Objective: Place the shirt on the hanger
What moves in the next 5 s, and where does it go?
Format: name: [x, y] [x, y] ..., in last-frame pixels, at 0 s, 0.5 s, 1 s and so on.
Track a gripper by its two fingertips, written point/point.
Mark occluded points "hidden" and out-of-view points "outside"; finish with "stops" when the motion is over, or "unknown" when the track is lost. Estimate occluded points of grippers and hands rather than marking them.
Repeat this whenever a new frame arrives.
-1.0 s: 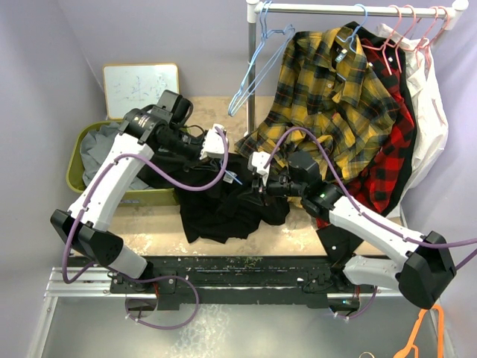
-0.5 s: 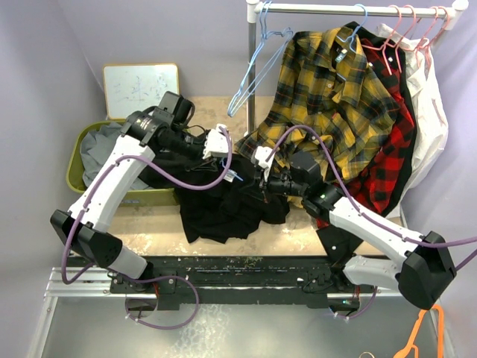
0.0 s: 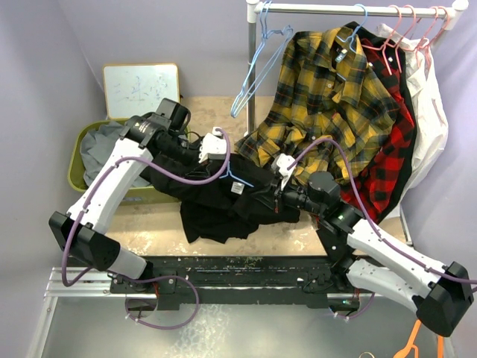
black shirt: [222, 195] [215, 195] [215, 198] [227, 199] [224, 199] [226, 200] [227, 200] [225, 199] [224, 199] [225, 199] [236, 201]
light blue hanger: [224, 186] [218, 187] [219, 197] [225, 182] [226, 186] [228, 187] [227, 187] [224, 186] [225, 185] [230, 187] [257, 178]
robot's left gripper: [210, 174]/[210, 174] [204, 165]/[201, 192] [195, 176]/[187, 202] [178, 163]/[172, 191] [194, 116]/[201, 147] [213, 137]/[210, 160] [225, 145]/[222, 160] [226, 158]/[226, 158] [228, 157]/[228, 157] [233, 129]/[231, 158] [197, 79]/[214, 113]
robot's right gripper: [252, 192]/[253, 192] [248, 190]/[248, 189] [248, 194]/[248, 193] [251, 185]/[251, 185] [251, 190]/[251, 189] [258, 193]/[259, 193] [254, 193]/[255, 192] [249, 194]/[249, 194] [243, 194]/[244, 191] [248, 193]/[248, 193] [274, 191]/[274, 191]

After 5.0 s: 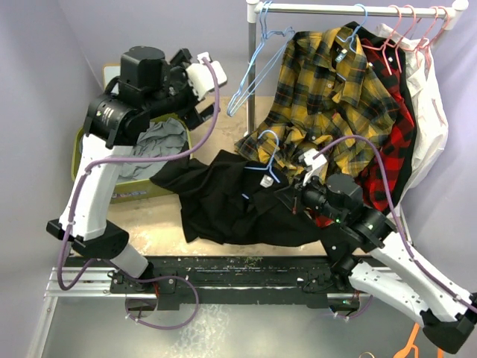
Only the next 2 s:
black shirt: [237, 201] [292, 169] [282, 153] [284, 129] [280, 138]
light blue hanger: [259, 177] [345, 120] [319, 74] [328, 35] [313, 46]
robot's left gripper: [194, 77]/[211, 110] [147, 54]/[182, 76] [132, 60]/[170, 78] [135, 74]/[170, 91] [134, 75]/[169, 92]
robot's right gripper: [276, 191]/[276, 190] [346, 140]/[347, 140] [330, 92]/[331, 92] [336, 51]/[337, 51] [320, 65]/[321, 65]

